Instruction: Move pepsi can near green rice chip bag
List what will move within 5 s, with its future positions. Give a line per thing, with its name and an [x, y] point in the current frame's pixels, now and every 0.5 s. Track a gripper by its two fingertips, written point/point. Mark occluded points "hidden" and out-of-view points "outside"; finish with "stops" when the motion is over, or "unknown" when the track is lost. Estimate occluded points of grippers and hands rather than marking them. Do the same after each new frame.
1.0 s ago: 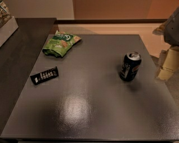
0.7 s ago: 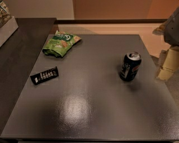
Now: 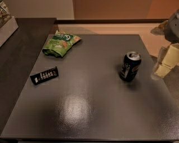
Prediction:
dark blue Pepsi can: [131, 66] [131, 66] [131, 66] [131, 66] [131, 66] [131, 66] [128, 64] [124, 59] [121, 55] [110, 49] [100, 45]
robot gripper: [154, 77]/[152, 32] [147, 78]/[146, 35] [142, 78]/[141, 38] [138, 77]/[139, 40] [135, 77]/[137, 41] [133, 78]/[133, 48] [129, 73]/[129, 48] [124, 66]/[126, 45] [119, 59]/[123, 42] [108, 53]/[113, 36] [98, 48]/[102, 32]

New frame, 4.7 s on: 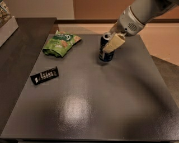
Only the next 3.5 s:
dark blue Pepsi can: [107, 47] [97, 44] [88, 41] [84, 40] [81, 41] [80, 42] stops
robot gripper: [105, 51]/[109, 34] [95, 47]/[98, 31] [85, 44]/[89, 28] [80, 43]/[85, 28] [78, 43]/[82, 28] [76, 43]/[80, 29] [76, 43]/[80, 30] [74, 48]/[79, 30]

